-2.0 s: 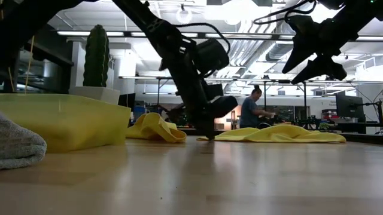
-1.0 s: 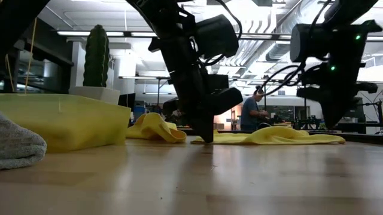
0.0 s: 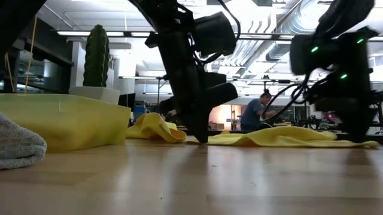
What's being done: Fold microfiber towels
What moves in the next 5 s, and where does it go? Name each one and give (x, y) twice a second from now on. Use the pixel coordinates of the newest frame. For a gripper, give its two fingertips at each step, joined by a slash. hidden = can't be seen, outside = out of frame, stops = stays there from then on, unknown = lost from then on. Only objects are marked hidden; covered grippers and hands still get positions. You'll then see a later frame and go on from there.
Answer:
yellow microfiber towel: (284, 139) (282, 140) (280, 142) (276, 144) (273, 146) (278, 149) (280, 151) (273, 151) (267, 152) stops
robot's left gripper: (199, 153)/(199, 153) (196, 160)/(196, 160) (180, 152)/(180, 152) (198, 123)/(198, 123) (218, 137)/(218, 137) (209, 155)/(209, 155) (209, 133)/(209, 133) (196, 109)/(196, 109) (155, 110)/(145, 106) (166, 146)/(151, 150) (158, 160)/(148, 164)
robot's right gripper: (362, 144)/(362, 144) outside outside outside outside outside outside outside outside outside outside

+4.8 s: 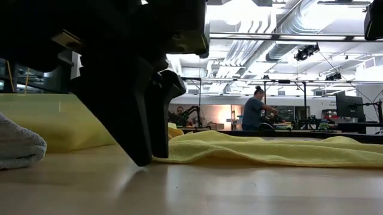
yellow microfiber towel: (268, 152) (268, 152) (267, 152) (267, 152) (267, 152) (257, 155) (247, 153) (257, 132) (262, 127) (261, 139) (262, 144)
robot's left gripper: (159, 160)/(143, 164) (149, 163)/(149, 163) (147, 164)/(147, 164) (145, 165)/(145, 165) (150, 164)/(150, 164) (146, 166)/(146, 166) (68, 130)/(68, 130) (142, 41)/(142, 41) (178, 95)/(178, 95) (172, 103)/(172, 103) (173, 103)/(175, 102)
robot's right gripper: outside outside outside outside outside outside outside outside outside outside (379, 105)/(379, 105)

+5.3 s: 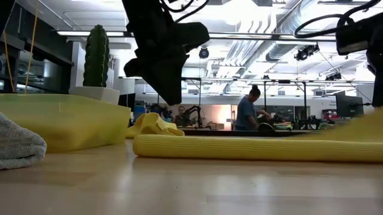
yellow microfiber towel: (263, 147) (261, 149) (261, 149) (261, 149) (261, 150) (261, 150) (260, 151) (253, 143) (246, 134) (253, 129) (260, 136)
robot's left gripper: (173, 104)/(178, 103) (177, 70)/(174, 62) (167, 141)/(161, 144) (161, 147)/(153, 150) (158, 148)/(150, 150) (158, 148)/(149, 151) (137, 152)/(132, 154) (83, 141)/(83, 141) (92, 108)/(92, 108) (135, 104)/(135, 104) (159, 114)/(159, 113)
robot's right gripper: (377, 105)/(377, 106) outside outside outside outside outside outside outside outside outside outside

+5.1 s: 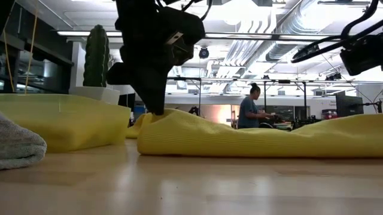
yellow microfiber towel: (261, 139) (262, 140) (262, 143) (262, 143) (262, 143) (263, 143) (264, 145) (266, 145) (275, 142) (284, 140) (281, 137)
robot's left gripper: (158, 114)/(158, 114) (147, 118)/(151, 118) (167, 71)/(170, 62) (174, 84)/(175, 77) (184, 99)/(184, 99) (184, 131)/(184, 131) (179, 154)/(179, 154) (176, 156)/(176, 156) (186, 149)/(186, 149) (189, 148)/(189, 148) (201, 146)/(201, 146)
robot's right gripper: outside outside outside outside outside outside outside outside outside outside (355, 64)/(355, 64)

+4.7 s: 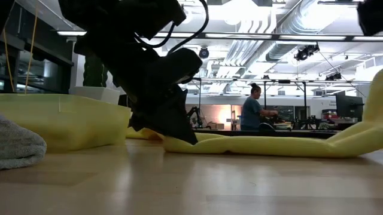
yellow microfiber towel: (288, 140) (276, 136) (264, 132) (251, 128) (239, 126) (225, 124) (232, 123) (250, 120) (300, 119) (329, 119) (325, 120)
translucent yellow plastic bin: (61, 122) (61, 122) (61, 122) (61, 122) (59, 118) (57, 115) (69, 122) stops
robot's left gripper: (194, 149)/(194, 149) (210, 129)/(211, 129) (165, 97)/(165, 97) (160, 130)/(160, 130) (156, 137)/(156, 137) (156, 137)/(156, 137) (170, 109)/(170, 109) (187, 143)/(187, 143) (244, 155)/(244, 155) (286, 127)/(286, 127) (232, 107)/(232, 107)
robot's right gripper: outside (320, 68)/(320, 68) (259, 68)/(259, 68) (233, 77)/(233, 77) (219, 70)/(219, 70) (217, 65)/(217, 65) (239, 70)/(239, 70) (276, 53)/(276, 53) (338, 45)/(338, 45) (348, 39)/(348, 39) (332, 32)/(332, 32)

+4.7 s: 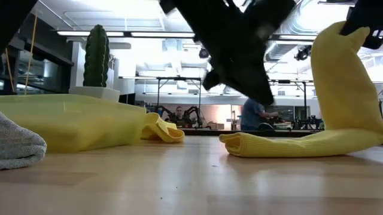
yellow microfiber towel: (330, 118) (321, 122) (312, 125) (304, 128) (298, 131) (292, 134) (290, 135) (287, 139) (282, 140) (276, 140) (270, 140)
robot's left gripper: (272, 103)/(272, 103) (211, 126)/(211, 126) (199, 150)/(199, 150) (222, 145)/(222, 145) (225, 143)/(225, 143) (201, 116)/(201, 116) (265, 64)/(265, 64) (235, 141)/(235, 141) (207, 83)/(207, 83) outside outside
robot's right gripper: (343, 37)/(343, 37) (328, 41)/(328, 41) (313, 57)/(313, 57) (274, 92)/(274, 92) (253, 87)/(255, 94) (294, 68)/(289, 87) (338, 104)/(333, 110) (374, 141)/(373, 141) outside (338, 103)/(355, 130) (309, 131)/(337, 158)

